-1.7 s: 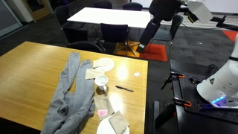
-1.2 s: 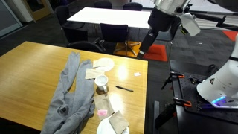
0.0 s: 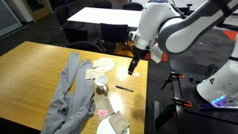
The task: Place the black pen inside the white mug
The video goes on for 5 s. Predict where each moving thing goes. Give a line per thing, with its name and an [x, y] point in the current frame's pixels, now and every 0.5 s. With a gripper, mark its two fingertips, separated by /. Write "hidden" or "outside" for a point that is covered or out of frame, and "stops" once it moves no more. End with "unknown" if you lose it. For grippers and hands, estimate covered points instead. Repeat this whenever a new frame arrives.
black pen: [125, 89] [125, 89] [125, 89] [125, 89] [125, 89] [125, 89] [125, 89] [125, 89] [124, 88] [122, 85] [123, 76]
gripper: [134, 65]/[130, 74] [129, 69]/[124, 78] [126, 73]/[122, 82] [128, 78]/[124, 87] [126, 79]/[123, 89] [125, 81]/[123, 90] [123, 81]/[120, 90] [122, 83]/[120, 88] [120, 86]/[119, 87] [118, 82]/[117, 84] [117, 69]/[116, 70]

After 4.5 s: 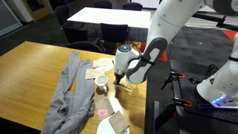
black pen: [122, 86] [123, 77] [123, 68] [123, 60] [122, 57] [122, 57] [122, 62] [121, 66] [117, 68] [112, 70] [107, 71]
gripper: [118, 83]/[117, 84] [117, 69]/[116, 71] [116, 61]/[115, 62] [116, 57]/[115, 59] [116, 54]/[115, 56] [116, 55]/[115, 56] [116, 61]/[116, 63] [115, 66]/[115, 67] [110, 69]/[111, 71] [106, 72]/[107, 73] [102, 72]/[103, 73]

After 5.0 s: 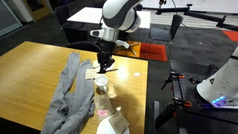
black pen: [107, 71] [104, 72] [101, 73] [98, 74] [98, 73] [98, 75] [97, 74] [98, 76] [99, 78] [100, 81] [99, 82]
gripper: [102, 72]/[103, 73] [102, 72]/[103, 74] [98, 73]/[100, 74] [94, 74]/[96, 75] [94, 72]/[96, 73] [95, 74]/[97, 75] [95, 74]/[96, 75] [94, 73]/[96, 74] [96, 77]/[98, 78] [97, 80]/[99, 81] [97, 80]/[102, 84]

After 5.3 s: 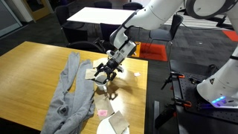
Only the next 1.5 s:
gripper: [96, 77]/[104, 84] [91, 72]/[100, 80] [94, 66]/[103, 75] [100, 58]/[109, 68]

